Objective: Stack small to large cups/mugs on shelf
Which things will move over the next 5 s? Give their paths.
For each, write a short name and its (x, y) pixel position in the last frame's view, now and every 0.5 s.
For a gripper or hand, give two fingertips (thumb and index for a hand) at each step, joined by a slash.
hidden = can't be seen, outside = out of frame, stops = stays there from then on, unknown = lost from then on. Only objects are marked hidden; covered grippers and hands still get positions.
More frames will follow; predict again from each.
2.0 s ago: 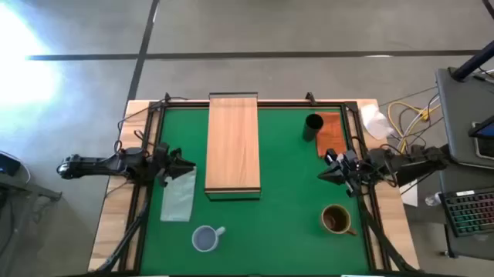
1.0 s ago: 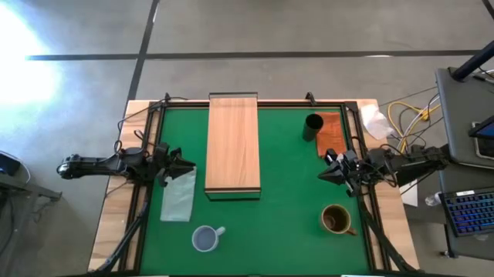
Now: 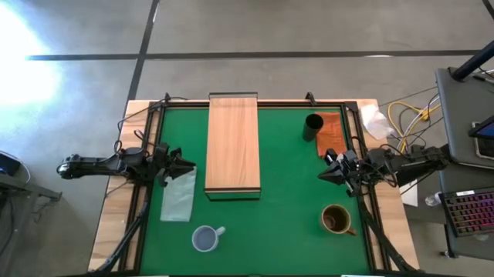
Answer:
robot's left gripper: (195, 166)/(194, 170) (195, 166)/(194, 170) (195, 166)/(194, 170) (182, 139)/(180, 142) (139, 105)/(136, 105) (150, 107)/(149, 109) (195, 149)/(197, 154) (189, 211)/(190, 217) (187, 228)/(189, 233) (194, 230)/(196, 235) (199, 230)/(201, 235)
robot's right gripper: (319, 177)/(319, 176) (319, 177)/(319, 176) (327, 133)/(327, 133) (334, 124)/(334, 124) (339, 121)/(339, 121) (338, 122)/(338, 122) (337, 121)/(335, 122) (331, 125)/(329, 126) (326, 130)/(324, 132) (323, 134)/(322, 135) (321, 136)/(321, 137)

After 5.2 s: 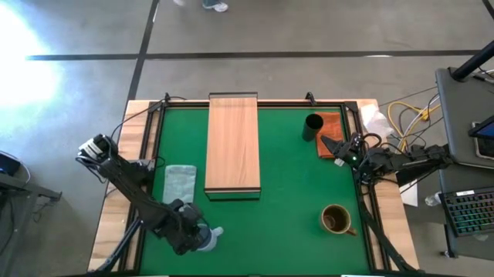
light blue mug: (205, 239) (203, 232) (194, 161) (219, 118) (231, 108) stops
human hand: outside outside outside outside (188, 275)/(197, 265) (189, 275)/(199, 266) (192, 275)/(202, 266) (195, 275)/(205, 266) (198, 275)/(209, 267) (199, 275)/(209, 267) outside
robot's left gripper: (198, 229)/(200, 233) (197, 223)/(197, 223) (189, 147)/(189, 147) (215, 103)/(215, 103) (231, 94)/(231, 94) (231, 96)/(231, 96) (231, 94)/(231, 97) (234, 92)/(234, 95) (237, 96)/(237, 97) (236, 97)/(236, 98) (234, 91)/(234, 92)

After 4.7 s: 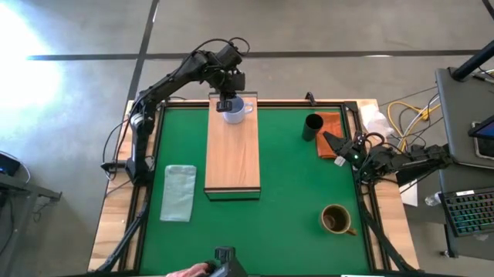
robot's left gripper: (236, 94)/(235, 96) (231, 91)/(232, 92) (220, 87)/(220, 88) (219, 108)/(220, 108) (218, 116)/(219, 117) (223, 117)/(223, 117) stops
robot's right gripper: (324, 132)/(323, 133) (324, 133)/(322, 134) (321, 129)/(321, 129) (290, 122)/(290, 122) (266, 100)/(266, 100) (253, 107)/(253, 107) (255, 107)/(255, 107) (256, 104)/(256, 104) (253, 97)/(253, 97) (251, 100)/(251, 100) (248, 104)/(248, 104)

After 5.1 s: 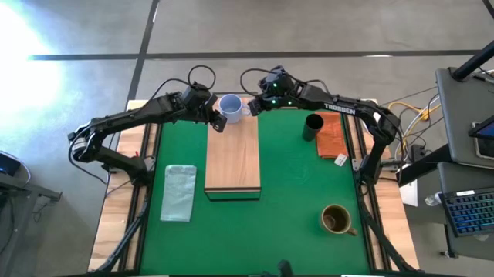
brown ceramic mug: (337, 220) (337, 220) (337, 220) (337, 220) (336, 220) (336, 220) (333, 219) (330, 217) (314, 206) (283, 181) (251, 156)
robot's left gripper: (224, 115)/(225, 116) (223, 121)/(224, 122) (224, 135)/(227, 139) (224, 137)/(226, 142) (224, 138)/(226, 142) (224, 138)/(227, 142) (224, 138)/(227, 142) (225, 135)/(228, 140) (220, 141)/(223, 145) (220, 143)/(223, 148) (205, 130)/(208, 134)
robot's right gripper: (248, 104)/(248, 104) (272, 100)/(273, 100) (318, 138)/(325, 135) (339, 188)/(347, 184) (338, 211)/(345, 206) (337, 211)/(344, 205) (338, 212)/(343, 208) (337, 214)/(338, 213) (319, 198)/(320, 197) (290, 150)/(291, 149) (250, 137)/(250, 136)

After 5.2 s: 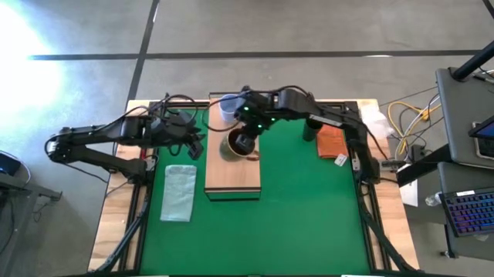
brown ceramic mug: (238, 145) (234, 145) (235, 143) (234, 141) (231, 140) (230, 136) (230, 133) stops
robot's left gripper: (202, 129)/(206, 134) (216, 137)/(220, 141) (216, 141)/(219, 146) (216, 141)/(219, 146) (215, 141)/(218, 146) (217, 141)/(220, 145) (216, 140)/(220, 144) (222, 145)/(225, 150) (208, 138)/(210, 142) (199, 135)/(201, 139) (204, 138)/(207, 142)
robot's right gripper: (240, 137)/(241, 136) (237, 135)/(238, 135) (237, 129)/(238, 128) (235, 133)/(237, 131) (229, 130)/(231, 127) (230, 124)/(234, 120) (236, 109)/(240, 104) (248, 103)/(253, 99) (286, 107)/(290, 104) (316, 116)/(322, 113) (314, 122)/(322, 119)

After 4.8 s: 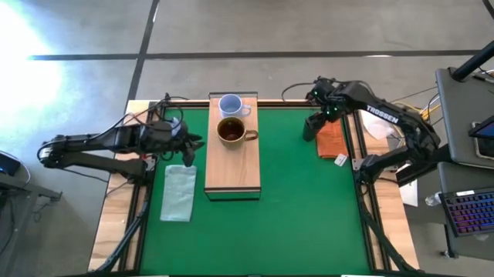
black cup: (313, 128) (312, 128) (308, 134) (281, 151) (247, 161) (235, 162) (234, 161) (232, 161) stops
robot's left gripper: (202, 137)/(205, 141) (205, 139)/(208, 143) (204, 138)/(207, 142) (202, 139)/(205, 143) (203, 141)/(206, 145) (214, 150)/(215, 154) (219, 158)/(221, 162) stops
robot's right gripper: (317, 123)/(325, 119) (315, 126)/(321, 124) (310, 123)/(310, 123) (289, 139)/(289, 139) (250, 156)/(250, 156) (242, 150)/(242, 150) (237, 153)/(237, 153) (230, 154)/(233, 151) (232, 150)/(235, 145) stops

